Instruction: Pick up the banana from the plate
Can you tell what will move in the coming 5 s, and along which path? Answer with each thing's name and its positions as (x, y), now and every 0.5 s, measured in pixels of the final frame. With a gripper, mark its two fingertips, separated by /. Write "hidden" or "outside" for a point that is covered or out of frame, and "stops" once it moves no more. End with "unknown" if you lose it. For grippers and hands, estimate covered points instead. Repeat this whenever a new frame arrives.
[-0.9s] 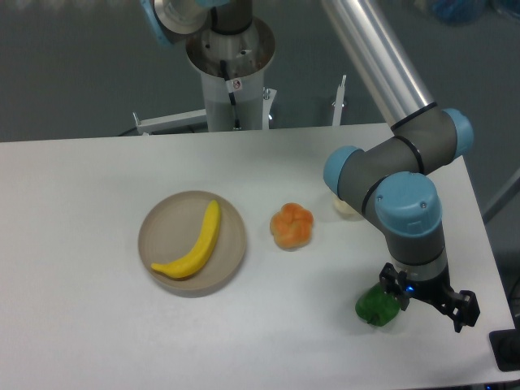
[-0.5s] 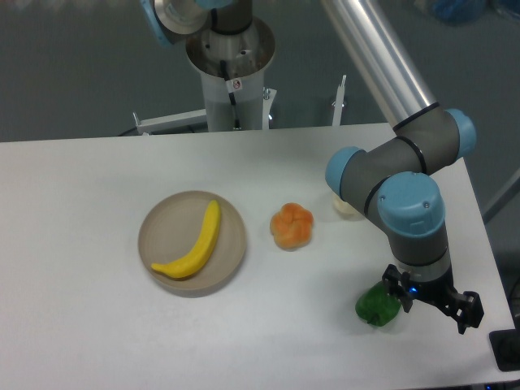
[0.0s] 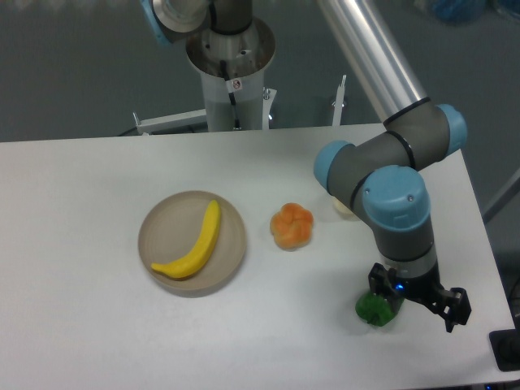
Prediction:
yellow banana: (196, 247) (196, 247) (196, 247) (196, 247) (196, 247) (196, 247) (196, 247) (195, 247) (195, 246) (247, 238) (299, 230)
gripper: (452, 326)/(401, 308) (424, 308)/(373, 291) (375, 285)/(324, 275) (314, 260)/(268, 247) (242, 243)/(202, 229) (228, 236)/(191, 221) (221, 246)/(185, 230) (214, 245)/(194, 236) (211, 246)/(198, 240) (248, 249)/(235, 243) (327, 228)/(313, 222)

